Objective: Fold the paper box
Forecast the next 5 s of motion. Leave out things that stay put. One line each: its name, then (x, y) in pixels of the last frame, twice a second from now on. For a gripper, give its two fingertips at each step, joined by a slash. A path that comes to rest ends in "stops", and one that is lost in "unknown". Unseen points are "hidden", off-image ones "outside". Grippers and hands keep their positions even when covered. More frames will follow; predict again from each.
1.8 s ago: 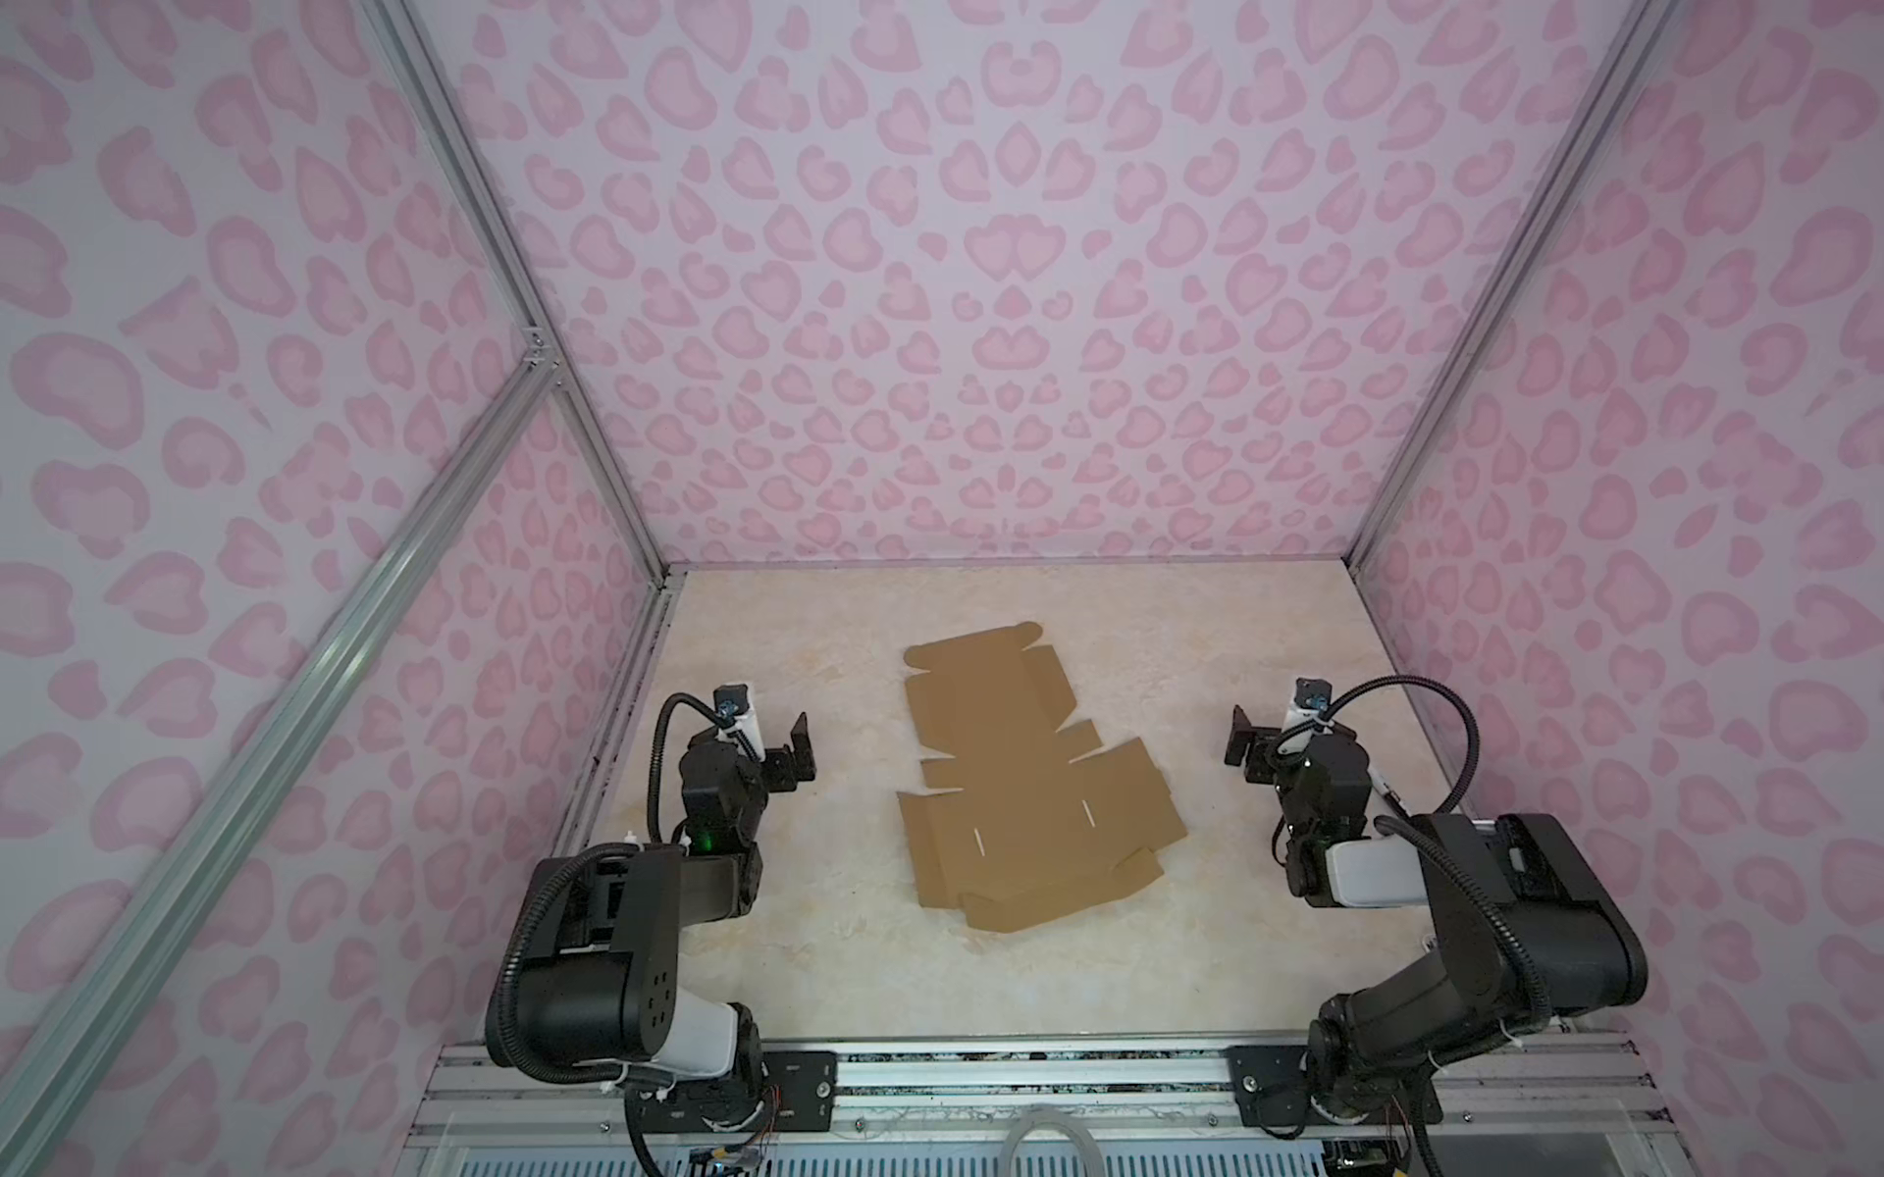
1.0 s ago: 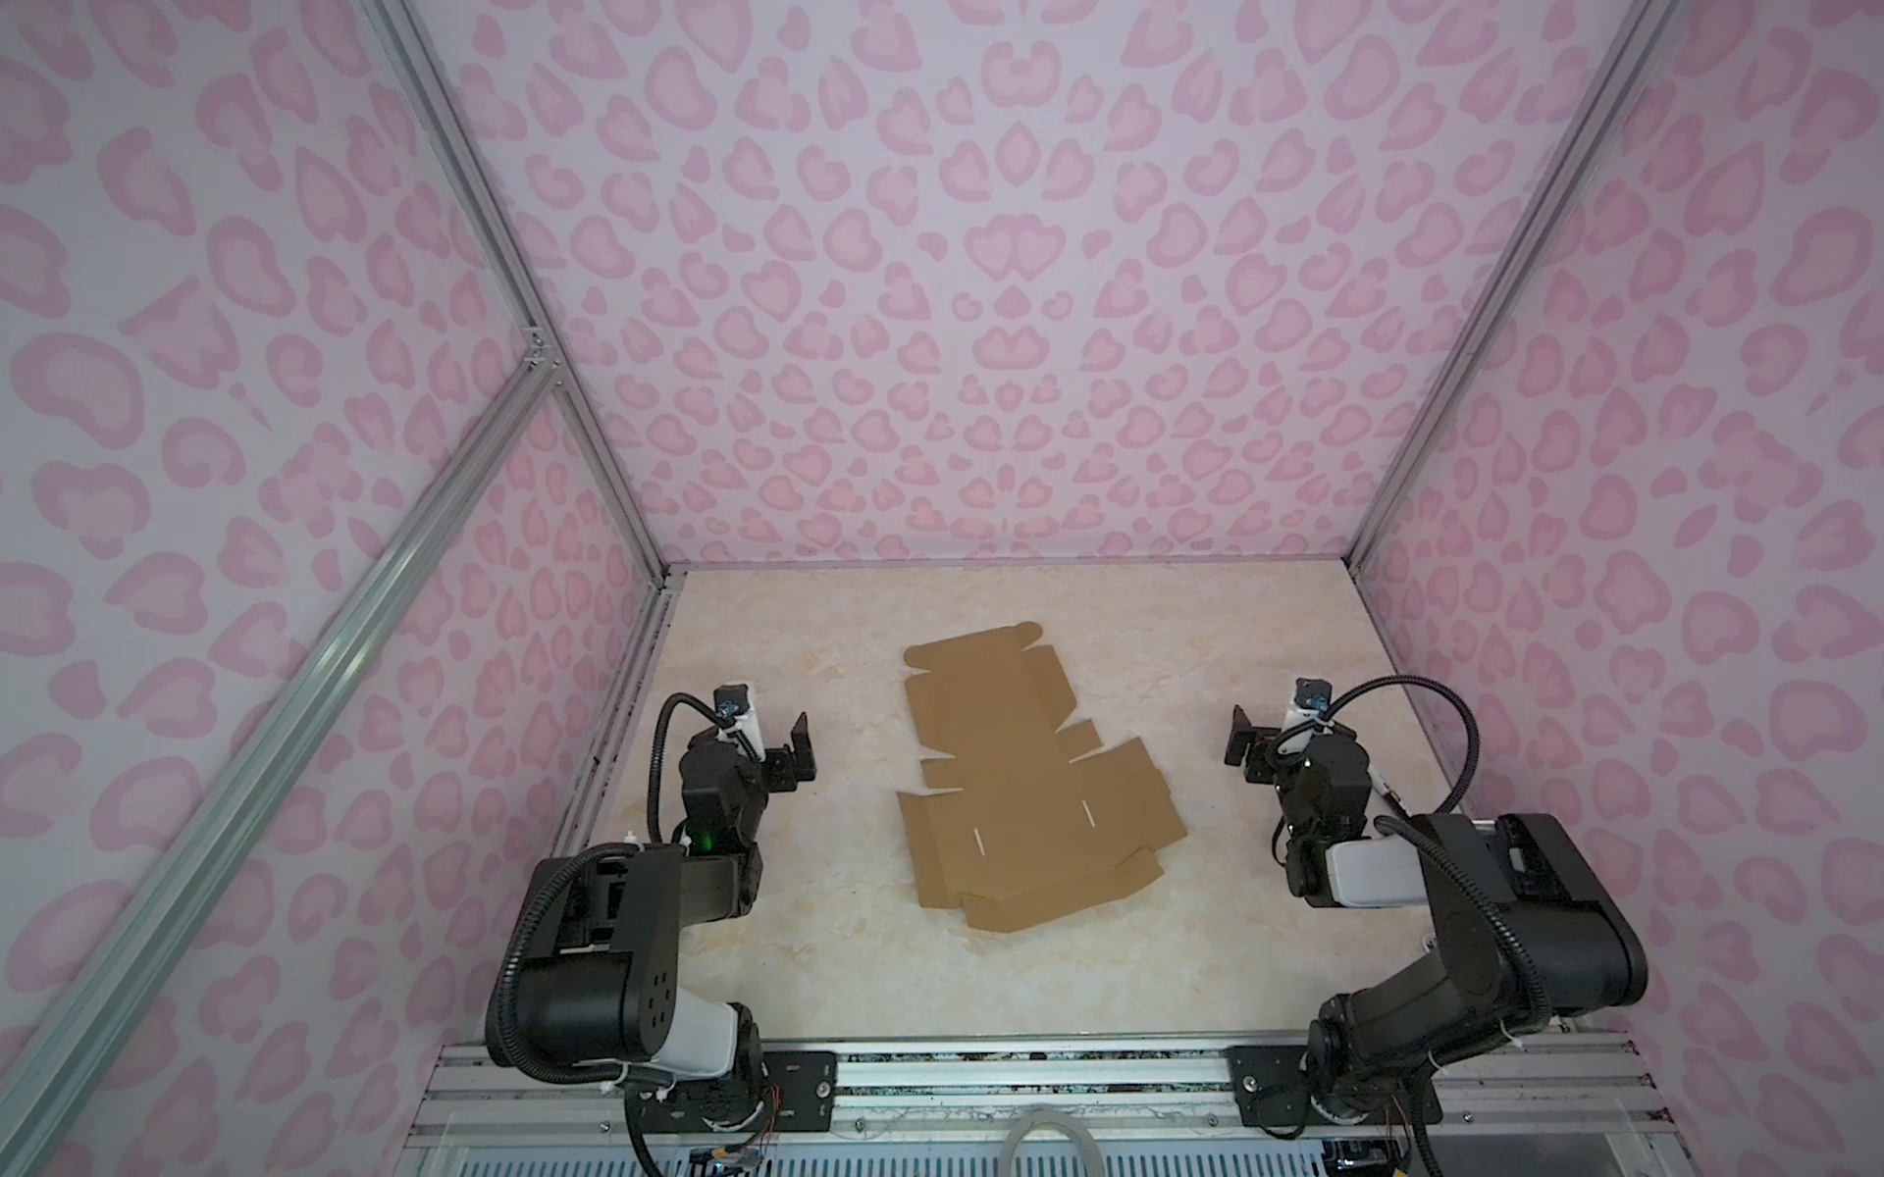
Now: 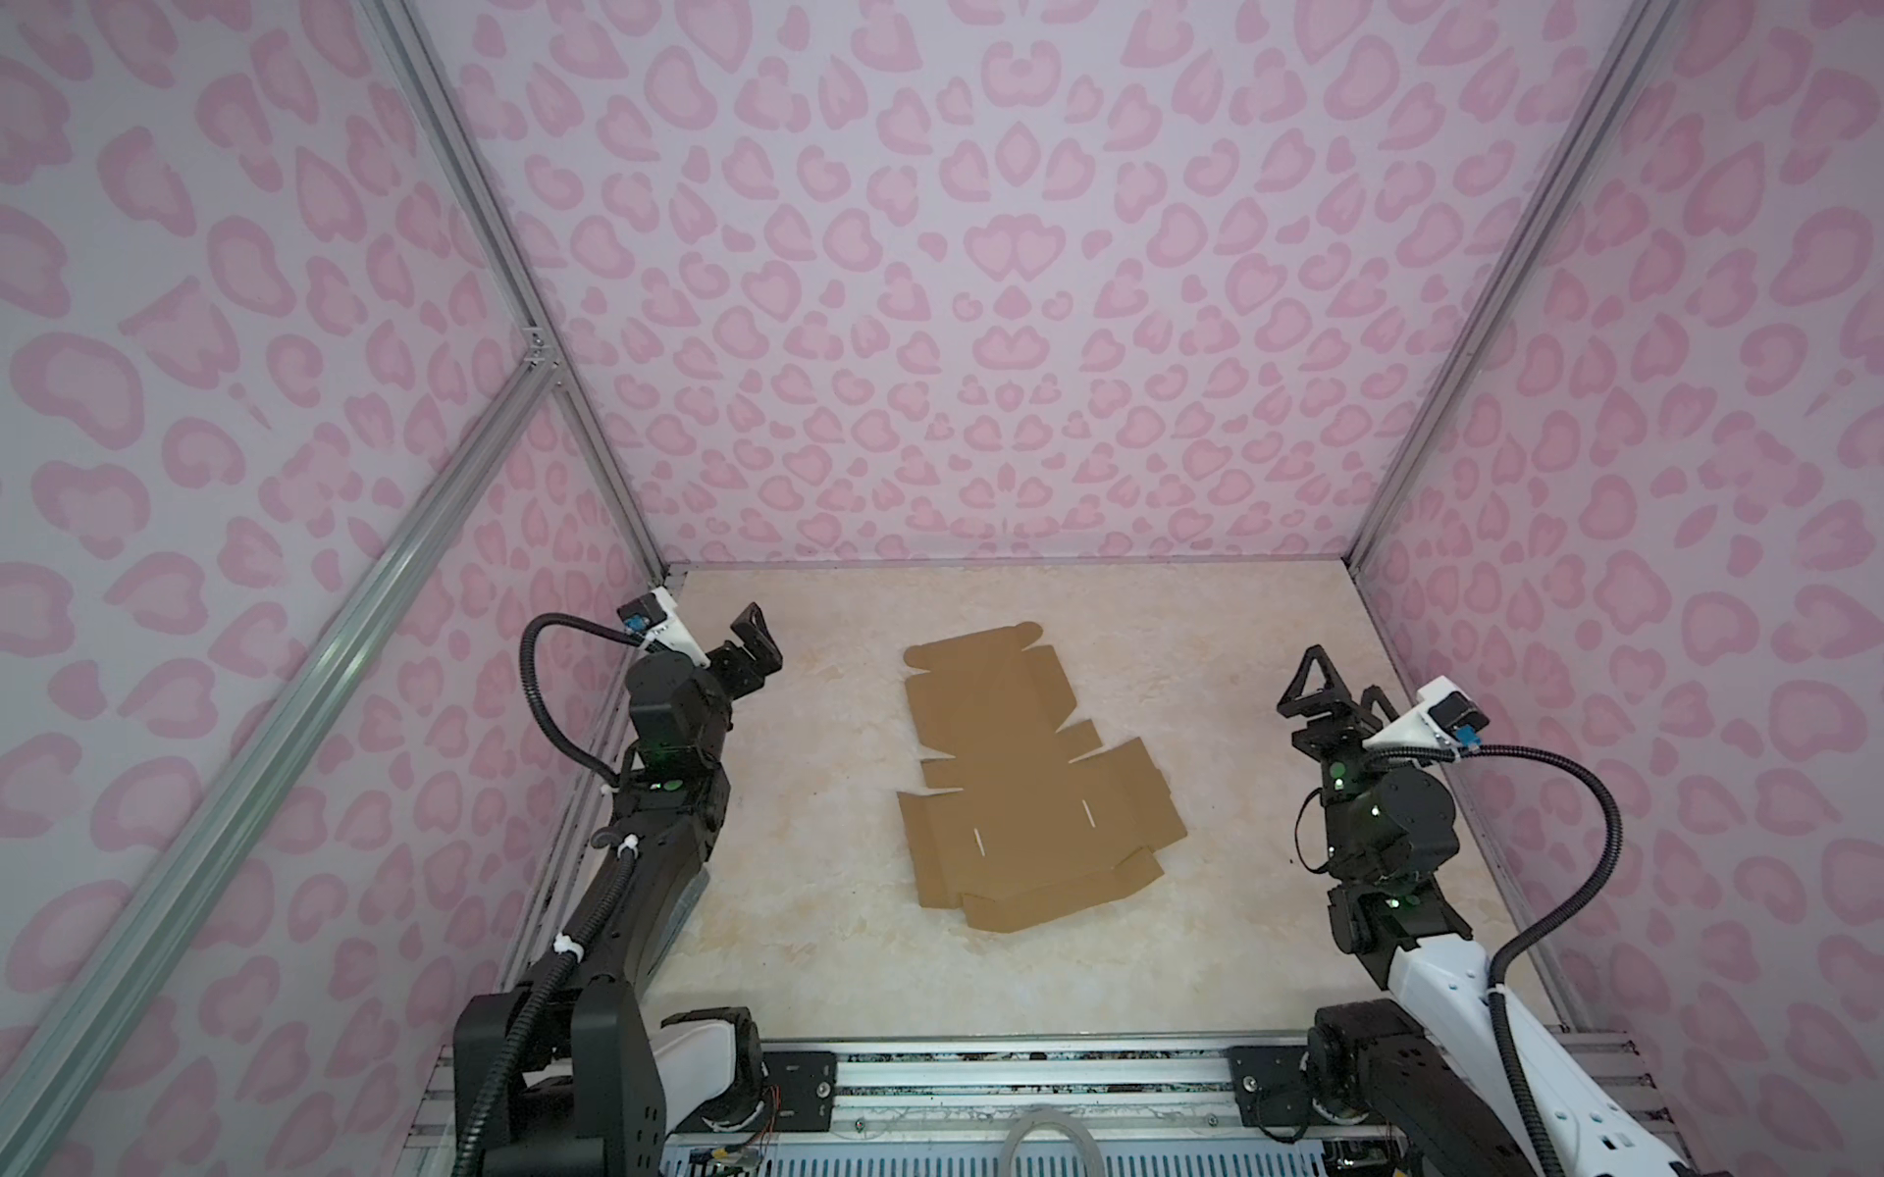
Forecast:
robot's left gripper: (690, 640)/(756, 610) (747, 679)/(785, 632) (756, 713)/(802, 665) (751, 716)/(800, 668) (750, 715)/(801, 668) (750, 713)/(800, 666) (750, 715)/(800, 667) (748, 715)/(799, 668) (746, 712)/(797, 665) (749, 717)/(809, 676) (781, 702)/(862, 702)
robot's right gripper: (1314, 650)/(1367, 688) (1127, 788)/(1167, 814) (1094, 868)/(1125, 897) (1080, 876)/(1101, 900) (1075, 887)/(1093, 908) (1087, 886)/(1107, 908) (1078, 889)/(1096, 910) (1084, 884)/(1091, 892) (1118, 853)/(1118, 853) (1175, 742)/(1175, 742) (1130, 761)/(1130, 761)

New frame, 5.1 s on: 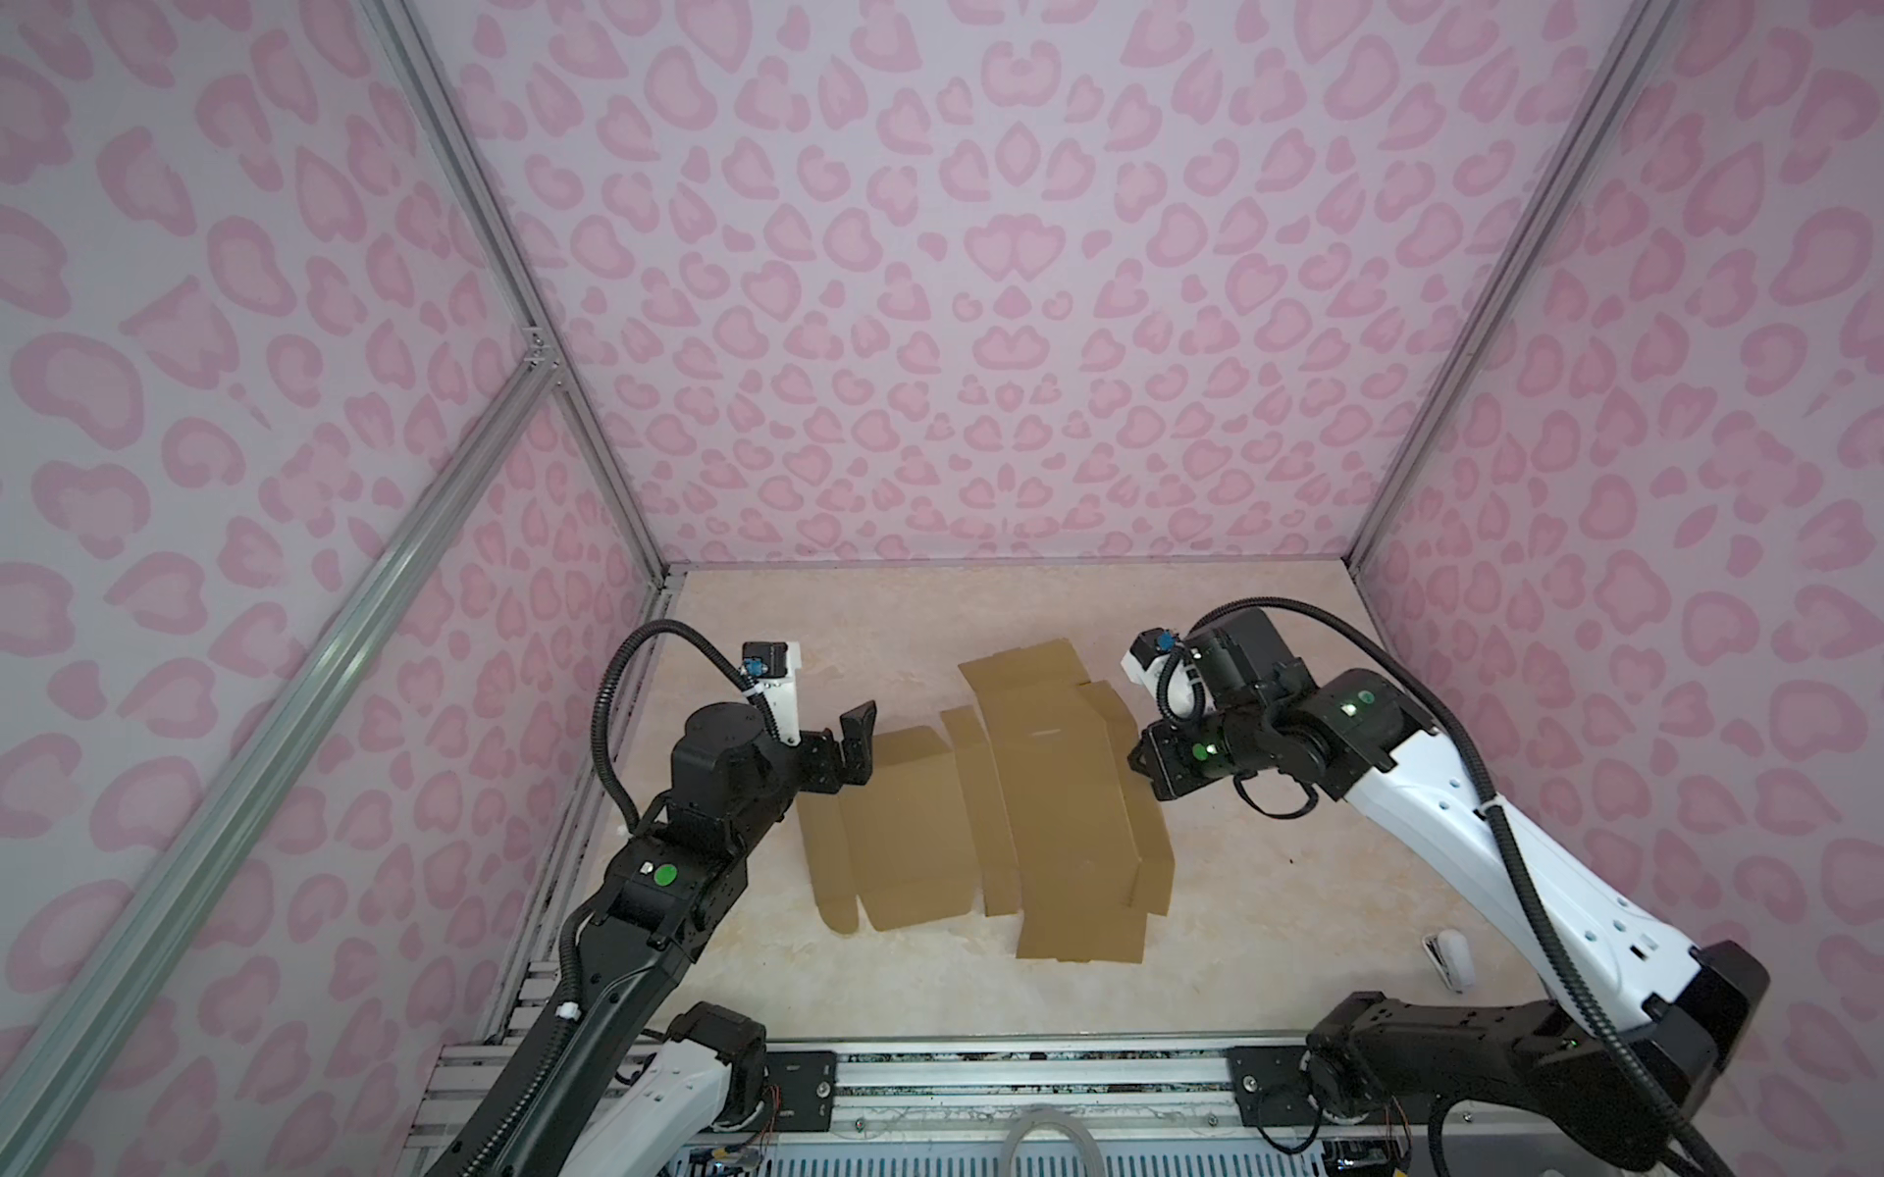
brown cardboard box blank: (1004, 806) (995, 774) (974, 815) (977, 828) (977, 837) (979, 841) (984, 838) (987, 837) (988, 830) (987, 787) (1009, 703)
robot's left gripper: (789, 699)/(870, 704) (894, 655)/(952, 711) (906, 605)/(947, 664) (921, 635)/(952, 688) (927, 645)/(950, 686) (940, 667)/(954, 696) (943, 675)/(954, 697) (945, 683)/(951, 695) (948, 690)/(949, 691) (941, 654)/(943, 656) (916, 640)/(918, 641)
robot's right gripper: (1131, 763)/(1131, 763) (1107, 705)/(1107, 705) (1083, 724)/(1083, 723) (1080, 732)/(1080, 732) (1077, 736)/(1077, 736) (1077, 734)/(1077, 734) (1076, 726)/(1076, 726) (1074, 721)/(1074, 721) (1074, 720)/(1074, 720) (1090, 691)/(1117, 670) (1122, 637)/(1163, 641)

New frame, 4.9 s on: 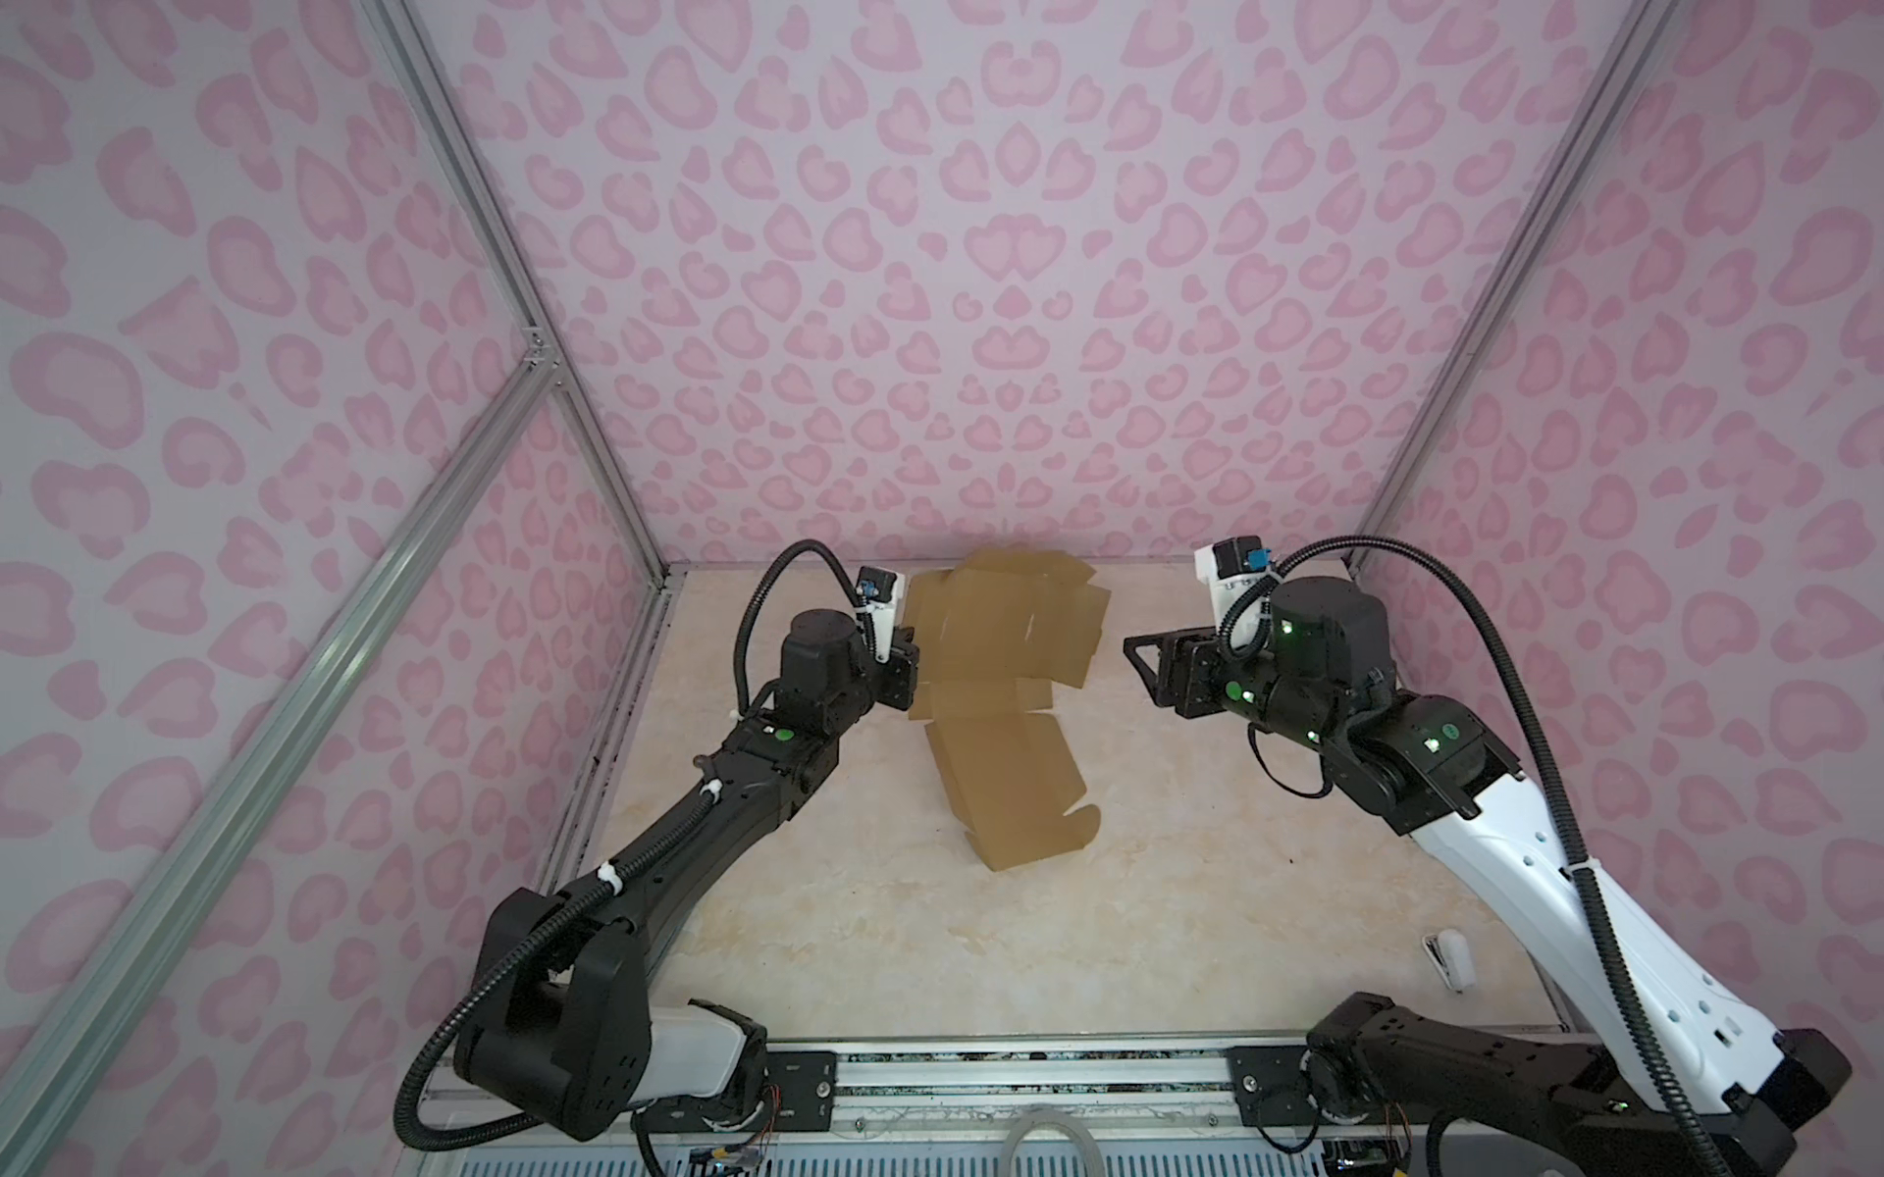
brown cardboard box blank: (1004, 697) (1031, 723) (1050, 747) (1055, 764) (1062, 766) (1074, 762) (1086, 760) (1101, 750) (1107, 759) (1117, 781) (1125, 797)
robot's left gripper: (910, 630)/(913, 631) (925, 684)/(927, 684) (949, 709)/(951, 711) (952, 715)/(955, 716) (952, 726)/(954, 727) (954, 740)/(956, 741) (958, 746)/(961, 747) (938, 729)/(962, 741) (927, 728)/(954, 738) (931, 732)/(957, 741) (969, 735)/(991, 736)
robot's right gripper: (1126, 645)/(1173, 637) (1086, 612)/(1102, 646) (1059, 588)/(1070, 628) (1066, 606)/(1073, 632) (1064, 634)/(1068, 647) (1060, 655)/(1062, 663) (1067, 655)/(1067, 655) (1085, 672)/(1085, 672) (1092, 686)/(1092, 686) (1111, 694)/(1111, 695) (1105, 706)/(1105, 706)

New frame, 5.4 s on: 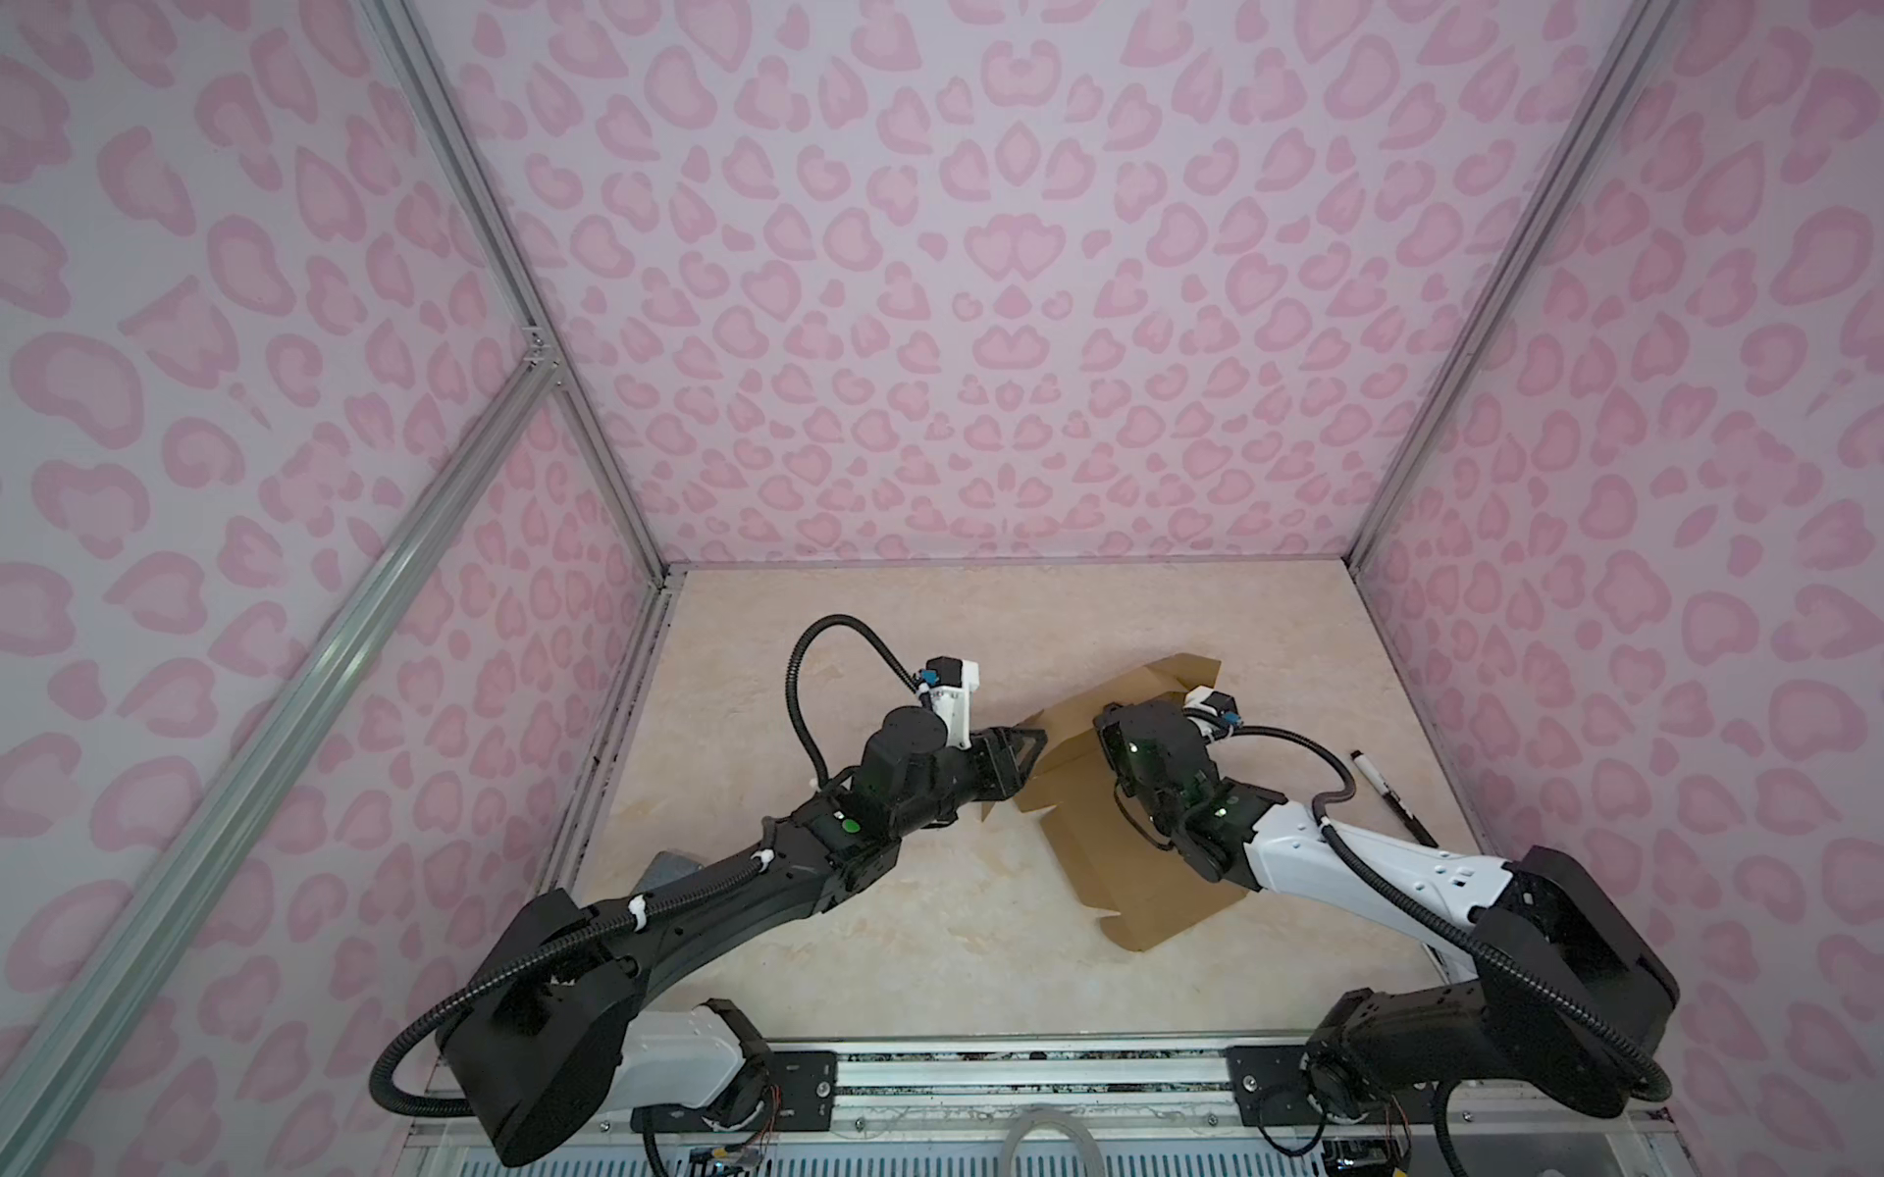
robot's left gripper: (1022, 738)/(1044, 736) (1032, 739)/(1061, 734) (1031, 745)/(1066, 733) (1032, 742)/(1071, 725) (1046, 737)/(1078, 722) (1053, 732)/(1074, 722) (1053, 731)/(1070, 723) (963, 712)/(1006, 709) (913, 729)/(960, 742) (964, 727)/(1004, 745) (974, 742)/(1014, 754)

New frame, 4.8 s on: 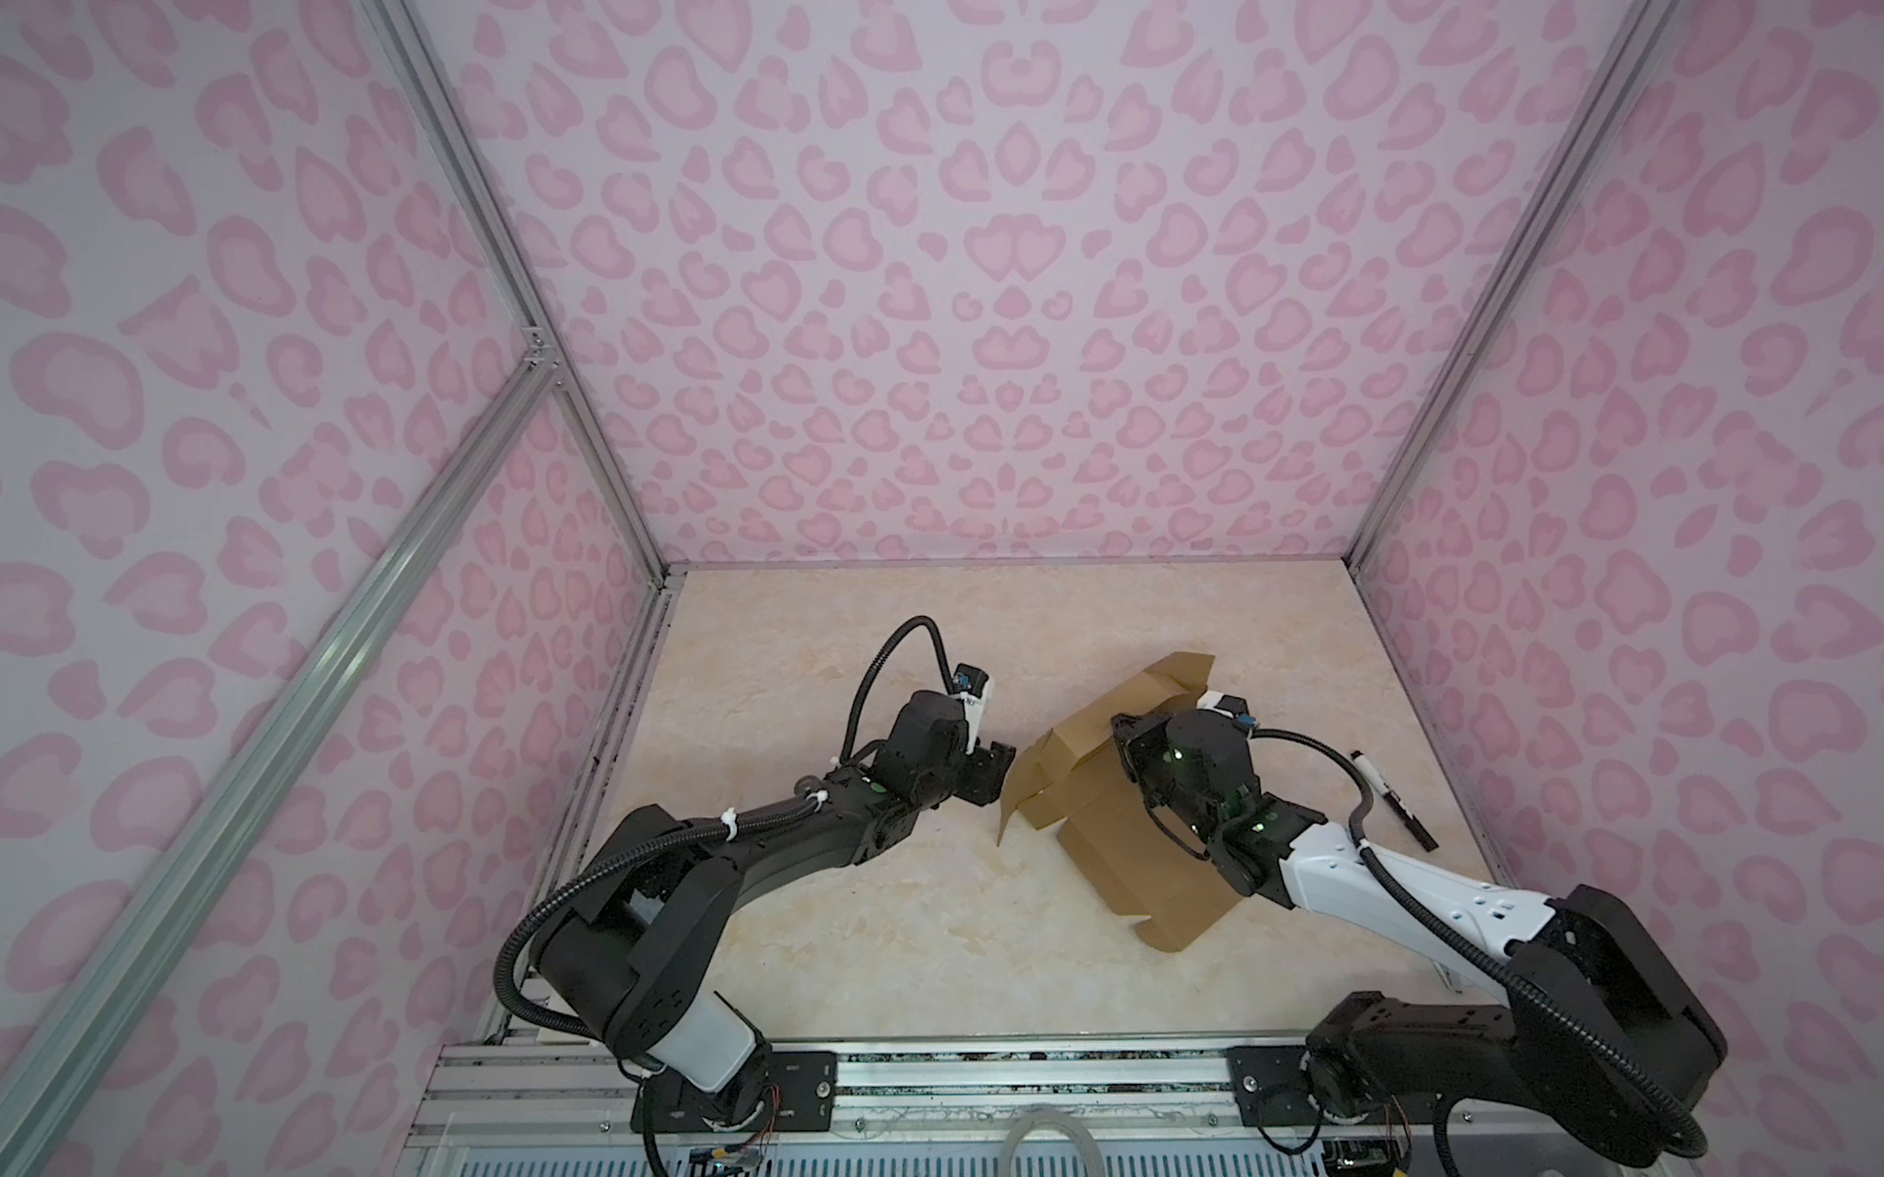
brown cardboard box blank: (1133, 797) (1136, 797) (1147, 797) (1158, 796) (1166, 803) (1166, 806) (1172, 812) (1172, 812) (1172, 812) (1175, 814) (1191, 826)
robot's left gripper: (974, 737)/(1014, 752) (975, 765)/(1014, 772) (988, 785)/(1025, 791) (1004, 790)/(1039, 795) (1016, 794)/(1048, 798) (1020, 799)/(1049, 804) (1036, 806)/(1062, 812) (1045, 813)/(1068, 821) (1049, 793)/(1074, 813) (1061, 799)/(1085, 821) (1076, 812)/(1100, 833)

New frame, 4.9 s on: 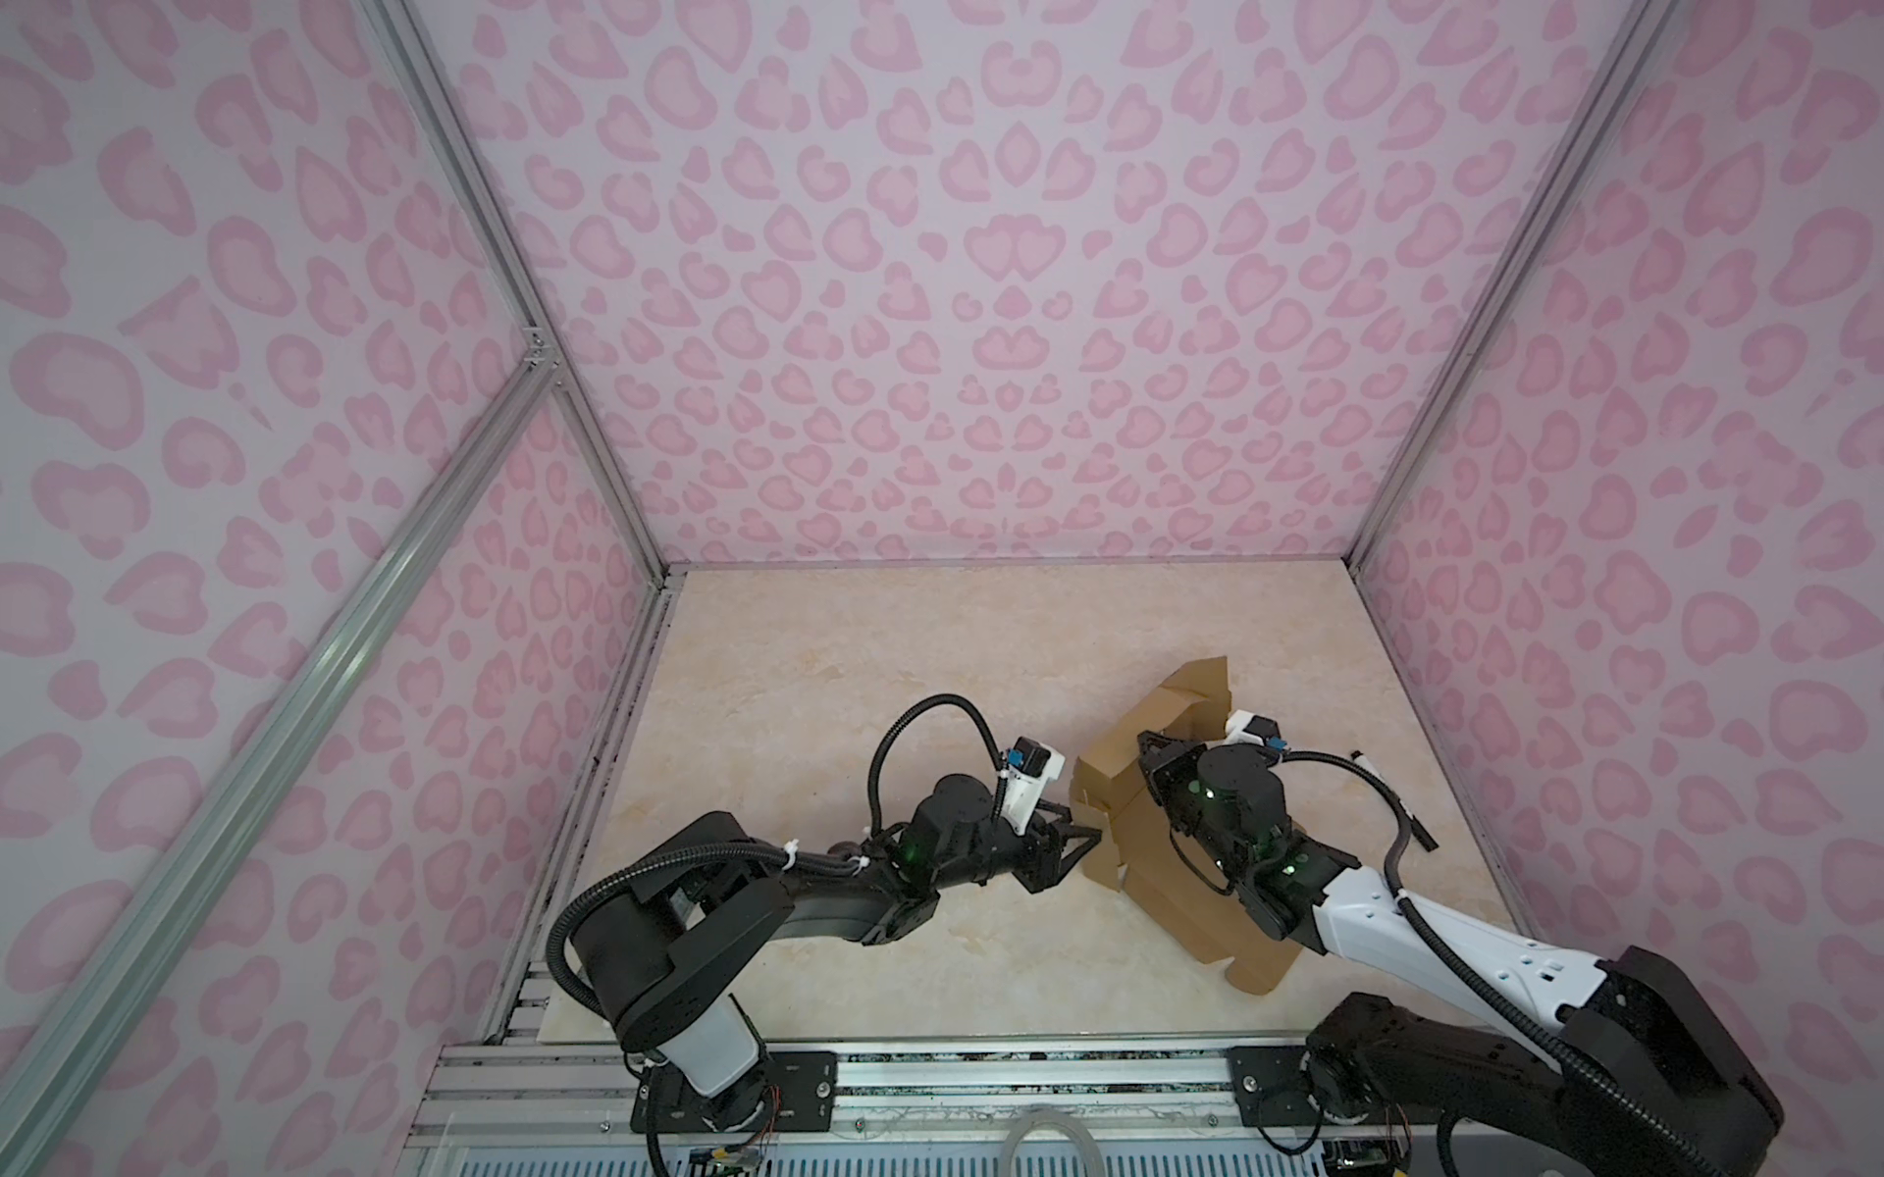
brown cardboard box blank: (1189, 824) (1197, 835) (1200, 845) (1186, 853) (1160, 860) (1158, 867) (1157, 871) (1157, 874) (1154, 874) (1143, 876) (1117, 865)
robot's left gripper: (1076, 816)/(1100, 837) (1086, 806)/(1109, 823) (1096, 808)/(1117, 822) (1087, 803)/(1112, 816) (1061, 783)/(1089, 798) (1053, 784)/(1082, 798) (1065, 785)/(1088, 795) (1063, 789)/(1084, 798) (1061, 792)/(1077, 797) (1061, 789)/(1069, 791) (1047, 777)/(1052, 778)
robot's right gripper: (1142, 737)/(1142, 737) (1144, 746)/(1144, 746) (1150, 751)/(1150, 751) (1151, 759)/(1151, 760) (1139, 770)/(1139, 770) (1138, 775)/(1138, 775) (1137, 777)/(1137, 777) (1135, 776)/(1135, 776) stops

